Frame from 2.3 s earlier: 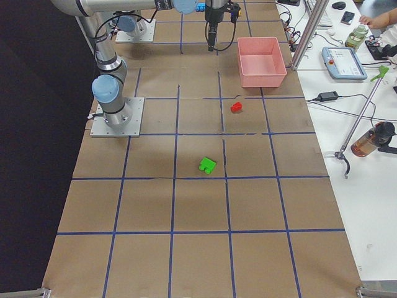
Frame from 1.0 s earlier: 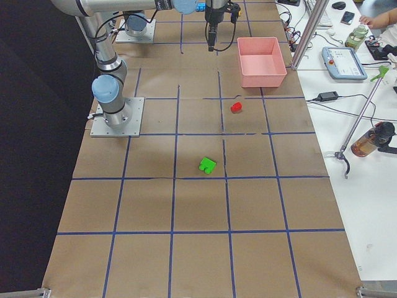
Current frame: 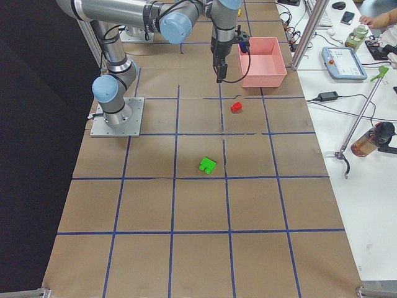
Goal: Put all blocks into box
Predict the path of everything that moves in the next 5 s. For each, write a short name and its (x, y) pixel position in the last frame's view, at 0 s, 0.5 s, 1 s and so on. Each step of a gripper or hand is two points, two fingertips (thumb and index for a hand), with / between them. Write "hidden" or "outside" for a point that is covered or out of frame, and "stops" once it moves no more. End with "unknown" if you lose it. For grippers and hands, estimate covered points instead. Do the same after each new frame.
green block: (207, 165) (207, 165) (207, 165) (207, 165) (207, 165) (207, 165) (207, 165) (207, 165) (208, 164) (210, 161) (216, 136)
blue block: hidden (201, 7) hidden hidden hidden hidden hidden (256, 35) (257, 48) (256, 58) (256, 58)
robot's left gripper: outside (206, 2)/(206, 8) (204, 6)/(204, 11) (204, 6)/(204, 9) outside/(211, 0) outside/(227, 1) (248, 12)/(244, 17) (260, 35)/(256, 40) (263, 40)/(259, 47) (261, 31)/(255, 40) (255, 9)/(252, 18)
robot's right gripper: (215, 68)/(219, 83) (206, 93)/(216, 109) (197, 115)/(211, 130) (200, 136)/(214, 148) (203, 150)/(217, 161) (203, 155)/(217, 166) (203, 158)/(217, 168) (199, 160)/(214, 170) (201, 162)/(211, 170) (204, 159)/(215, 167) (211, 134)/(220, 144)

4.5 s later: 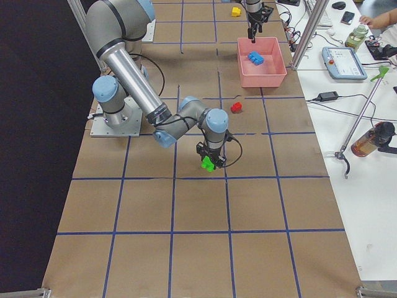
green block: (209, 163) (215, 138) (225, 107) (235, 71) (246, 64) (253, 62) (254, 69) hidden hidden hidden hidden
robot's left gripper: (261, 32)/(255, 42) (256, 10)/(253, 19) (238, 0)/(237, 7) outside/(230, 3) outside/(232, 4) (242, 5)/(231, 9) (240, 7)/(229, 10) (239, 10)/(228, 12) (240, 10)/(230, 12) (241, 10)/(231, 13) (241, 12)/(232, 15)
robot's right gripper: (203, 160)/(214, 168) (210, 136)/(219, 146) (224, 103)/(231, 112) (234, 67)/(239, 76) (248, 53)/(252, 61) (253, 59)/(256, 67) (258, 51)/(262, 62) (259, 55)/(264, 67) (249, 81)/(256, 94) (238, 95)/(244, 107) (235, 101)/(241, 113)

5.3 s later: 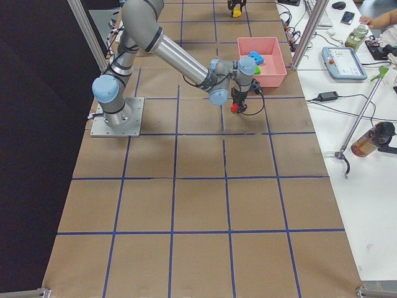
red block: (236, 107) (239, 105) (248, 90) (254, 80) (254, 78) (254, 77) (255, 70) (255, 63) (253, 64) (250, 67) (247, 69)
yellow block: (236, 12) (239, 8) hidden hidden hidden hidden hidden (245, 55) (245, 55) (244, 55) hidden
human hand: (362, 22)/(359, 19) (362, 22)/(359, 19) (362, 22)/(359, 19) (362, 22)/(359, 19) (362, 22)/(359, 19) (362, 22)/(359, 19) (362, 22)/(359, 19) (362, 22)/(359, 19) (362, 22)/(359, 19) (368, 26)/(364, 25) (383, 36)/(377, 38)
robot's left gripper: (241, 13)/(233, 15) (244, 9)/(236, 12) (253, 14)/(244, 17) (259, 30)/(249, 32) (261, 37)/(247, 40) (256, 24)/(242, 27) (246, 9)/(233, 13) outside/(228, 5) outside outside outside
robot's right gripper: (234, 105)/(238, 113) (239, 104)/(242, 108) (251, 84)/(253, 89) (253, 79)/(256, 84) (253, 80)/(256, 85) (254, 76)/(257, 80) (259, 59)/(261, 63) (256, 59)/(258, 63) (257, 55)/(261, 65) (256, 50)/(260, 61) (248, 57)/(251, 69)

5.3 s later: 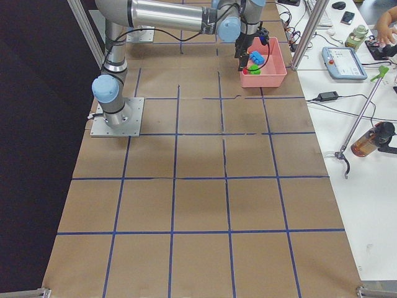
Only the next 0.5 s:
robot's right gripper: (237, 59)/(240, 71) (226, 53)/(227, 65)

